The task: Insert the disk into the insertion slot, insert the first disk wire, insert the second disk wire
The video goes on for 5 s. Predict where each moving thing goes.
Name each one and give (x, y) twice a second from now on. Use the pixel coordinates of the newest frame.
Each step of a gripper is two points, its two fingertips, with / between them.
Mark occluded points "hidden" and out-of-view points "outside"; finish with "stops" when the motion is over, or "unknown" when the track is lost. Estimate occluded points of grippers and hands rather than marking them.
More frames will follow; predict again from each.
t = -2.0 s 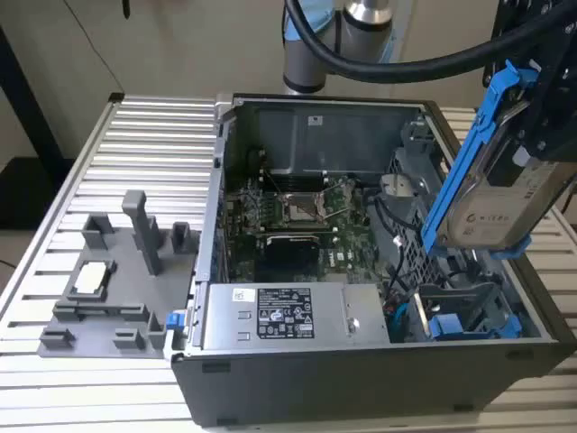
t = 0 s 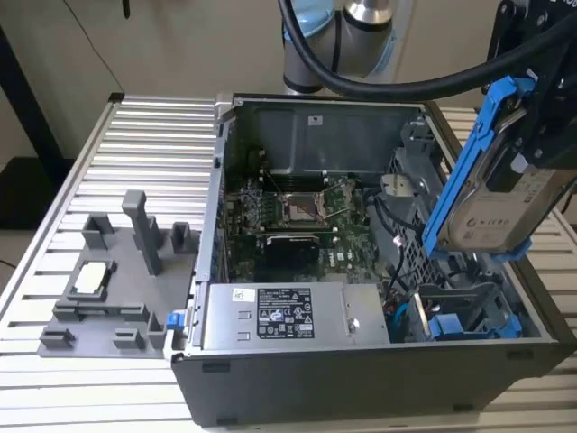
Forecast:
hard disk in blue caddy: (512, 180) (509, 188) (508, 194) (507, 200) (507, 207) (506, 213) (506, 220) (505, 227) (504, 232) (502, 236) (500, 241)
gripper: (472, 179)/(480, 195) (469, 185)/(477, 200) (468, 189)/(476, 205) (468, 194)/(476, 210) (468, 200)/(476, 216) (469, 206)/(477, 222) (469, 213)/(476, 229) (468, 219)/(476, 234) (467, 220)/(475, 236) (466, 224)/(474, 240) (466, 228)/(473, 244)

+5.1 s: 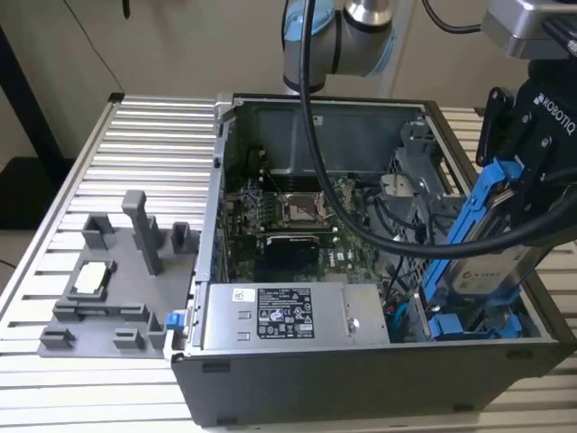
hard disk in blue caddy: (499, 242) (496, 246) (493, 251) (491, 254) (489, 259) (486, 264) (484, 268) (481, 272) (479, 276) (477, 281) (472, 288)
gripper: (465, 229)/(473, 245) (463, 233)/(470, 248) (461, 235)/(468, 251) (460, 238)/(467, 254) (457, 242)/(463, 258) (453, 248)/(460, 264) (450, 254)/(456, 269) (447, 258)/(453, 273) stops

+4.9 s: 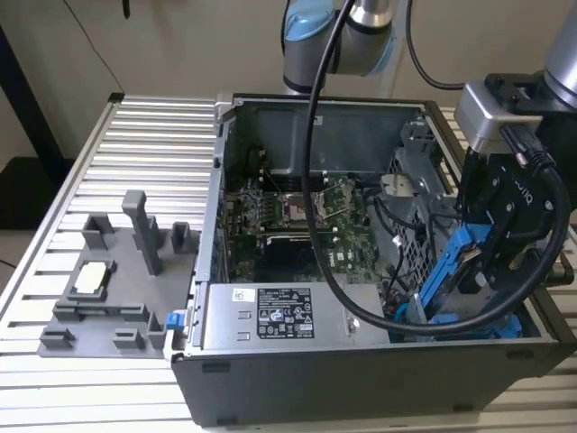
hard disk in blue caddy: (475, 284) (462, 304) (456, 312) stops
gripper: (445, 259)/(452, 276) (445, 257)/(453, 278) (451, 247)/(460, 268) (457, 240)/(466, 261) (469, 240)/(479, 261) (482, 239)/(493, 260) (486, 238)/(498, 258) (487, 235)/(499, 256) (482, 231)/(495, 251) (478, 227)/(490, 247) (476, 224)/(488, 243)

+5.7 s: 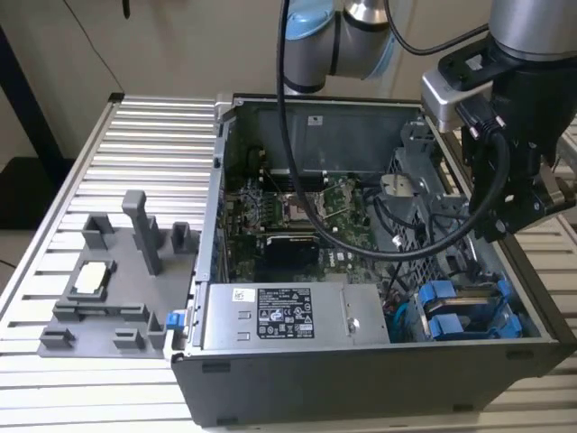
black disk wire with connector: (444, 230) (444, 230) (444, 230) (444, 230) (446, 227) (447, 227) (448, 228) (450, 229) (453, 232) (455, 235) (458, 237)
gripper: (472, 220)/(484, 239) (470, 221)/(482, 240) (471, 222)/(482, 240) (472, 225)/(480, 238) (474, 229)/(478, 234) (474, 229)/(478, 234) (476, 231)/(479, 237) (478, 236)/(482, 241) (480, 241)/(484, 246) (483, 246)/(486, 252) (485, 251)/(489, 257)

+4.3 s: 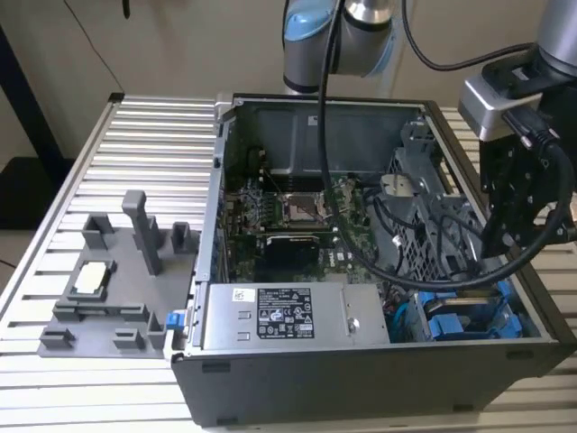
gripper: (482, 244)/(486, 250) (484, 249)/(488, 255) (487, 254)/(491, 260) (491, 258)/(495, 264) (492, 259)/(496, 265) (491, 258)/(495, 264) (490, 258)/(493, 264) (488, 256)/(491, 263) (488, 259)/(491, 265) (486, 261)/(489, 267) (484, 262)/(487, 269)

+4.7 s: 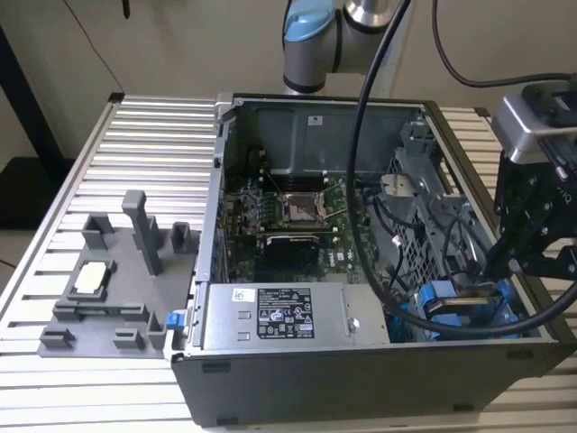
gripper: (485, 261)/(488, 268) (484, 263)/(486, 270) (482, 266)/(485, 272) (480, 268)/(482, 274) (478, 269)/(481, 275) (478, 269)/(480, 275) (477, 269)/(479, 275) (475, 270)/(478, 276) (475, 271)/(477, 278) (474, 274)/(476, 280) (473, 276)/(475, 283)

